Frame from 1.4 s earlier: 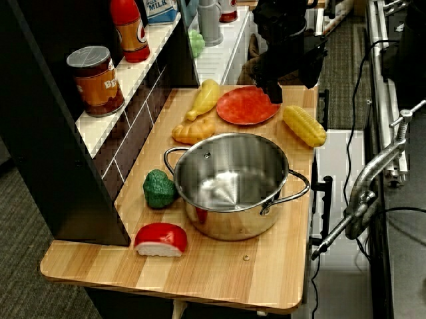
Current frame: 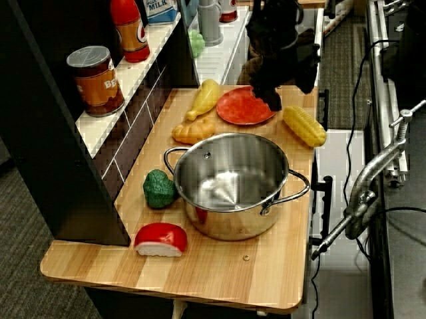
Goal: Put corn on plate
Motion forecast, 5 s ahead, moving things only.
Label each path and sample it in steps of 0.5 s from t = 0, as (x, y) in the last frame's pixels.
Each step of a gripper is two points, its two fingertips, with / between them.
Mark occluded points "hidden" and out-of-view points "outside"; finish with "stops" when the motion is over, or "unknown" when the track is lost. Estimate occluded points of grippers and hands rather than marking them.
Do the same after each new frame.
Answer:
yellow corn cob: (304, 126) (304, 126) (303, 126) (302, 127) (301, 128) (295, 115) (292, 100) (294, 84) (289, 73) (274, 70) (258, 67)
black robot gripper: (276, 108)/(307, 91) (283, 105)/(314, 88) (286, 120)/(317, 105) (290, 136)/(320, 121) (293, 152)/(324, 138) (291, 139)/(319, 122) (290, 126)/(317, 107) (293, 109)/(318, 91) (288, 99)/(313, 81) (274, 96)/(298, 78) (259, 93)/(283, 76)

